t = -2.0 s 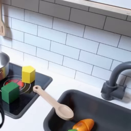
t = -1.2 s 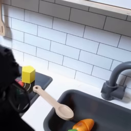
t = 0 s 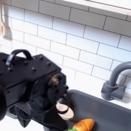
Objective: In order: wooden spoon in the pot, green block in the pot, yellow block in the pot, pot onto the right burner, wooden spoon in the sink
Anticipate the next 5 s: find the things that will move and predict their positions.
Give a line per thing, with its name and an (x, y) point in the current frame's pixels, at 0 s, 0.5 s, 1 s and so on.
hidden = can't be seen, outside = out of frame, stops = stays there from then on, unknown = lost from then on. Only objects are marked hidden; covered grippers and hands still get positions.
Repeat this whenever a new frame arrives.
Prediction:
wooden spoon: (55, 104) (55, 104) (55, 104) (55, 104) (55, 104) (55, 104) (54, 104) (53, 104) (51, 104) stops
gripper: (41, 126) (43, 126) (49, 119) (50, 116) (50, 116) (51, 116) (65, 117) (71, 118) (66, 109) (62, 102) (62, 102)

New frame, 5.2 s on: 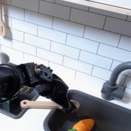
wooden spoon: (51, 105) (51, 107) (55, 109) (57, 110) (58, 110) (62, 95) (51, 80) (27, 70) (9, 65) hidden hidden
gripper: (63, 103) (61, 103) (62, 102) (64, 103) (66, 101) (71, 87) (58, 70) (33, 58) (11, 56) outside outside

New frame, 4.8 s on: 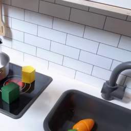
wooden spoon: hidden hidden (0, 63) (2, 63) (4, 70) (3, 69) (3, 68) (2, 67) (2, 67) (2, 67) hidden
gripper: outside outside outside outside outside outside outside (5, 40) (24, 45) (36, 61) (26, 76)

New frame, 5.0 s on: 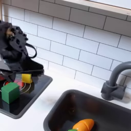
green block: (10, 93) (10, 93) (10, 93) (12, 93) (14, 94) (14, 94) (17, 95) (14, 80) (10, 64) (8, 52) hidden
gripper: (26, 76) (7, 80) outside (13, 84) (21, 85) (19, 89) (21, 92) (30, 80) (22, 62) (8, 45) (1, 48)

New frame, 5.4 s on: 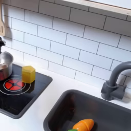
gripper: outside outside outside outside (8, 42) (22, 51) (30, 56) (31, 61) (31, 62) stops

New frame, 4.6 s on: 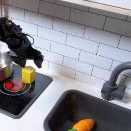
gripper: (31, 62) (31, 62) (30, 61) (30, 61) (26, 63) (27, 64) (30, 68) (31, 69) (32, 69) (32, 68) (33, 70)

